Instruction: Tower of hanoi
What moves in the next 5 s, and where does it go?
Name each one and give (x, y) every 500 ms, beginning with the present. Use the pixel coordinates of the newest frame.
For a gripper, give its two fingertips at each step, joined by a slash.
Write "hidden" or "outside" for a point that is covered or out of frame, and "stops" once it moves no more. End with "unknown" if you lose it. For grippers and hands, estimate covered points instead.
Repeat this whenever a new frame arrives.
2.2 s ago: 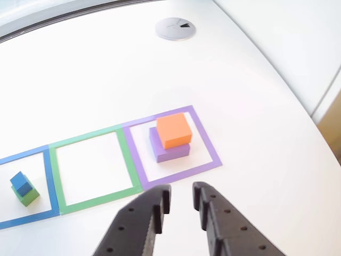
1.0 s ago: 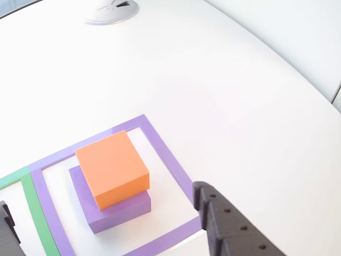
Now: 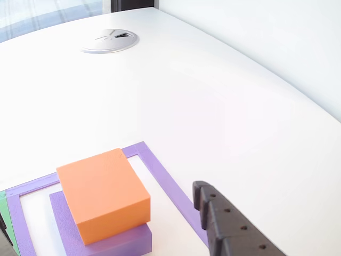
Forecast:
orange block: (104, 196) (98, 217) (111, 203) (127, 198) (138, 194) (147, 191) stops
green block: hidden hidden hidden hidden hidden hidden hidden hidden (55, 194) (33, 198) (9, 203)
black two-finger gripper: (0, 208)/(198, 184) (0, 208)/(198, 184) (0, 208)/(198, 184) (1, 204)/(198, 184) (46, 194)/(199, 184) (91, 185)/(199, 184) stops

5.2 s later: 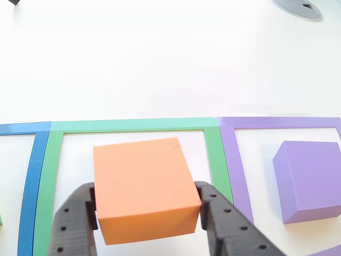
orange block: (147, 191) (147, 191) (146, 193) (142, 200) (130, 217) (114, 244) (151, 206) (191, 159) (213, 178) (234, 197) (262, 216)
small blue cube: hidden hidden hidden hidden hidden hidden (50, 198) (112, 142) (100, 153) (89, 163) (90, 172)
green block: (0, 205) hidden hidden hidden hidden (0, 255) (50, 206) (112, 151) (102, 164) (92, 177) (93, 190)
black two-finger gripper: (91, 185)/(199, 184) (91, 185)/(199, 184) (91, 185)/(199, 184) (80, 186)/(198, 184) (69, 187)/(198, 184) (81, 186)/(198, 184) (127, 186)/(198, 184) (166, 187)/(198, 184) (122, 188)/(198, 184) (78, 190)/(198, 184) (43, 191)/(198, 184)

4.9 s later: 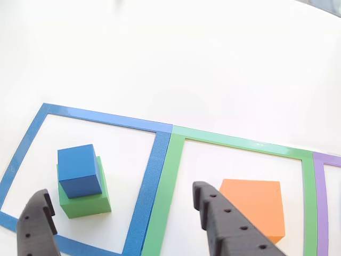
orange block: (251, 212) (291, 233) (311, 248) (328, 251) (339, 255) (338, 255) (337, 255) (274, 211) (169, 137) (108, 143) (66, 153)
small blue cube: (79, 171) (110, 182) (118, 193) (137, 196) (154, 204) (160, 204) (165, 203) stops
green block: (84, 188) (112, 202) (118, 214) (135, 217) (149, 225) (152, 229) (154, 233) (123, 199) (70, 142) (34, 162) (11, 169)
black two-finger gripper: (43, 191)/(198, 184) (43, 191)/(198, 184) (43, 191)/(198, 184) (48, 190)/(198, 184) (63, 188)/(198, 184) (93, 187)/(199, 184) (122, 185)/(199, 184) (134, 185)/(199, 184) stops

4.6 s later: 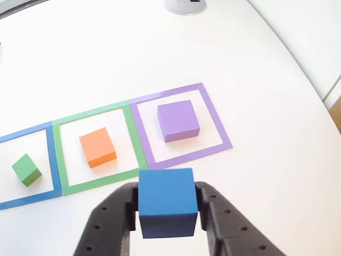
orange block: (98, 148) (54, 166) (9, 223) (0, 253) (0, 255) (0, 255) (0, 255) (4, 255) (51, 221) (122, 164) (186, 125)
small blue cube: (167, 203) (167, 203) (167, 203) (167, 203) (167, 203) (167, 203) (163, 204) (159, 225) (185, 214) (231, 161) (267, 119)
green block: (27, 170) (11, 169) hidden hidden hidden hidden hidden hidden hidden hidden (92, 120)
black two-finger gripper: (134, 185)/(199, 184) (134, 185)/(199, 184) (134, 185)/(199, 184) (134, 185)/(199, 184) (134, 185)/(199, 184) (134, 185)/(199, 184) (106, 185)/(199, 184) (95, 185)/(198, 184) (125, 185)/(198, 184) (147, 186)/(198, 184) (151, 188)/(198, 184)

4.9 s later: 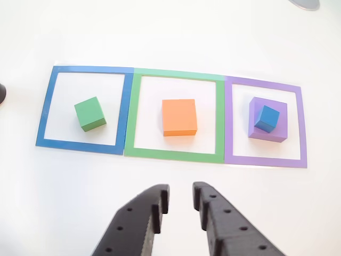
orange block: (180, 117) (210, 157) (241, 196) (270, 216) (300, 231) (330, 247) (340, 245) (340, 242) (340, 243) (340, 246) (294, 236)
green block: (91, 114) (99, 142) (108, 171) (112, 187) (117, 200) (121, 213) (129, 208) (139, 201) (151, 201) (158, 201) (158, 201)
black two-finger gripper: (165, 187)/(198, 184) (95, 193)/(198, 184) (25, 199)/(198, 184) (10, 200)/(198, 184) (9, 200)/(198, 184) (8, 200)/(198, 184) (8, 201)/(198, 184) (32, 195)/(198, 184) (91, 186)/(199, 184) (113, 185)/(199, 184) (113, 185)/(199, 184)

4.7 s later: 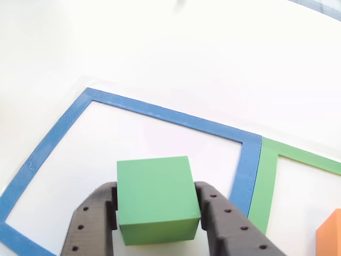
orange block: (340, 247) (263, 229) (186, 211) (161, 165) (136, 144) (136, 176) (141, 204) (147, 233) (150, 234) (150, 226) (149, 223)
small blue cube: hidden hidden (291, 207) (254, 157) (227, 129) (253, 155) (286, 179) (318, 204) (331, 203) (338, 193) (340, 189)
black two-finger gripper: (113, 185)/(199, 184) (113, 185)/(199, 184) (113, 185)/(199, 184) (113, 185)/(199, 184) (113, 185)/(199, 184) (113, 185)/(199, 184) (113, 185)/(199, 184) (113, 185)/(199, 184) (113, 185)/(199, 184) (113, 185)/(199, 184) (95, 185)/(199, 184)

